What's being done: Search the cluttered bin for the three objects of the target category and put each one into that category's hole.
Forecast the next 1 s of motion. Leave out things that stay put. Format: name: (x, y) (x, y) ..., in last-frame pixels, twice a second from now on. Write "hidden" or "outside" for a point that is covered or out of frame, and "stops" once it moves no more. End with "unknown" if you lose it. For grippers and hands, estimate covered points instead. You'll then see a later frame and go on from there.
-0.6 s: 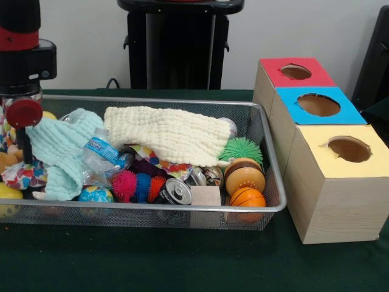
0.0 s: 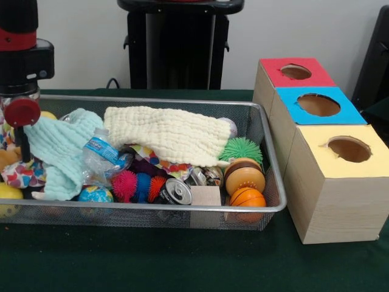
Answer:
brown plush toy: (7, 158) (11, 154) (13, 152)

